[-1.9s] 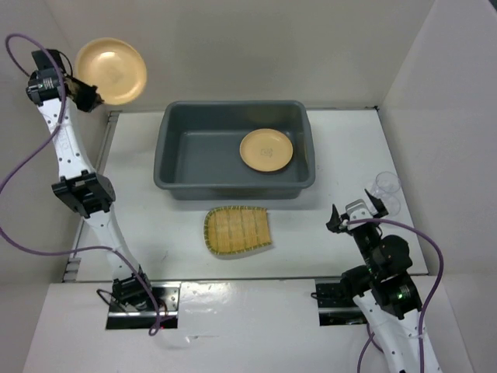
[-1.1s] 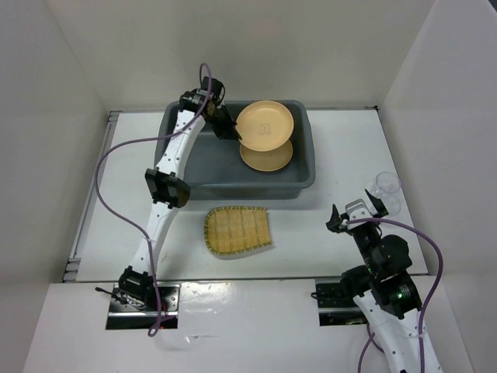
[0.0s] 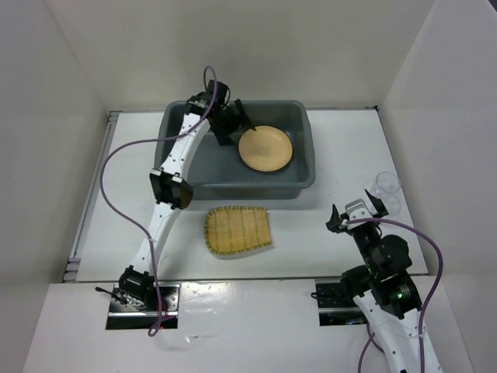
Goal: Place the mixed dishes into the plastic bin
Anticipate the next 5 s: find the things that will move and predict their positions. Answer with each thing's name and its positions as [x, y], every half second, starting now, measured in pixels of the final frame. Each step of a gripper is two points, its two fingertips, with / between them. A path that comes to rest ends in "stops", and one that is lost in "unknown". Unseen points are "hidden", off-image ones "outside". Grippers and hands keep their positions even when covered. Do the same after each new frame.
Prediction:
robot's left gripper: [236, 143]/[254, 130] [209, 169]/[235, 161] [195, 230]/[218, 220] [206, 228]/[227, 220] [189, 228]/[212, 220] [206, 247]/[214, 245] [221, 247]/[223, 247] [222, 219]/[232, 218] [192, 265]/[209, 253] [195, 269]/[208, 253] [194, 263]/[211, 245]
robot's right gripper: [334, 203]/[363, 189] [331, 205]/[359, 189] [328, 206]/[356, 189] [328, 206]/[356, 189] [327, 206]/[354, 190] stops

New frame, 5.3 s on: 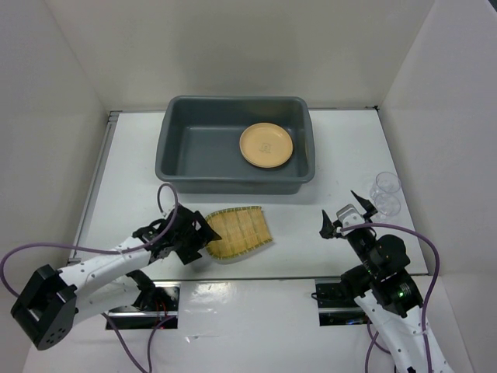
woven bamboo tray: [237, 232] [248, 228] [254, 236] [261, 198] [270, 127] [262, 113] [268, 134] [266, 142] stops
robot's left gripper: [201, 254]/[219, 237] [215, 245]/[226, 237] [232, 238]/[232, 238] [238, 237]/[238, 237] [238, 128]/[238, 128] [240, 125]/[240, 125] [246, 139]/[246, 139] [246, 148]/[249, 145] [225, 128]/[242, 118] [206, 91]/[233, 85] [188, 118]/[216, 112]
robot's right gripper: [323, 209]/[349, 191] [323, 209]/[349, 191] [324, 208]/[351, 190] [326, 207]/[353, 190] [326, 207]/[353, 190] [326, 207]/[353, 190] [326, 207]/[353, 190] [326, 207]/[354, 190] [331, 202]/[361, 188] [358, 149]/[389, 141] [352, 163]/[376, 158]

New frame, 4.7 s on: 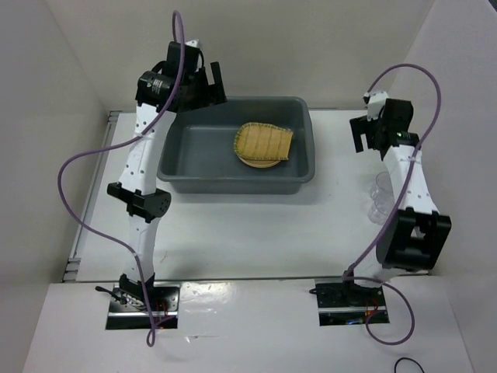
clear plastic cup: [384, 186] [384, 186] hidden hidden hidden hidden hidden hidden hidden [250, 103] [214, 143]
robot's left gripper: [198, 105]/[225, 99] [181, 129]/[209, 123] [152, 148]/[174, 133] [154, 145]/[176, 131] [155, 148]/[177, 134] [156, 151]/[178, 137] [157, 155]/[178, 140] [156, 157]/[177, 142] [155, 160]/[176, 145] [144, 166]/[166, 149] [141, 179]/[164, 162]
robot's right gripper: [360, 142]/[388, 135] [354, 166]/[379, 161] [359, 178]/[383, 175] [358, 176]/[383, 173] [364, 174]/[390, 171] [369, 183]/[394, 182] [367, 189]/[388, 188] [377, 192]/[380, 192] [376, 129]/[376, 129] [247, 103]/[248, 102] [214, 147]/[214, 146]

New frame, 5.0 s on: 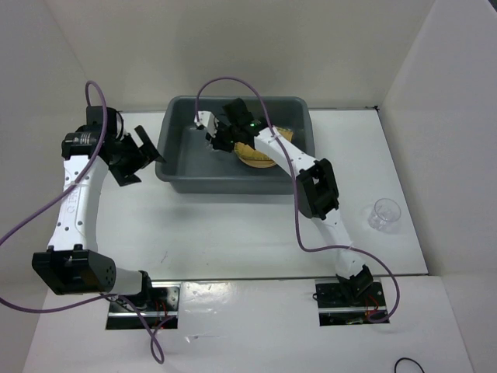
robot's left gripper: [141, 179]/[164, 162] [138, 185]/[161, 167] [135, 186]/[158, 168] [134, 187]/[158, 169] [144, 177]/[165, 160] [148, 181]/[168, 165] [147, 183]/[168, 168] [147, 189]/[168, 173] [146, 194]/[167, 178] [143, 197]/[164, 180] [140, 206]/[162, 188]
robot's right gripper: [214, 147]/[214, 146] [207, 149]/[207, 149] [204, 146]/[205, 136] [202, 120]/[209, 102] [325, 116]/[345, 108] [343, 173]/[365, 166] [358, 200]/[380, 192] [360, 212]/[382, 204] [364, 209]/[364, 209] [333, 91]/[333, 91] [217, 156]/[217, 156]

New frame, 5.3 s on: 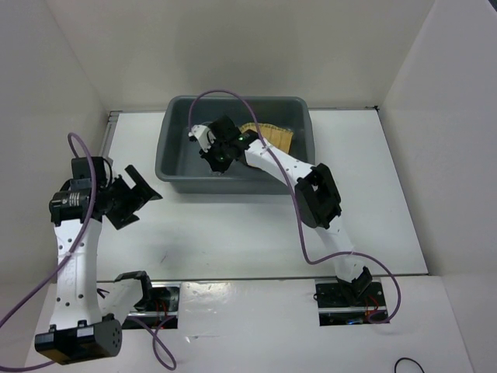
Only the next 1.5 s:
robot's left gripper: [139, 216]/[160, 197] [139, 222]/[160, 201] [134, 210]/[155, 192] [126, 180]/[150, 168]
robot's right gripper: [213, 169]/[213, 169] [204, 171]/[210, 158] [233, 134]/[255, 117] [318, 148]/[347, 140]

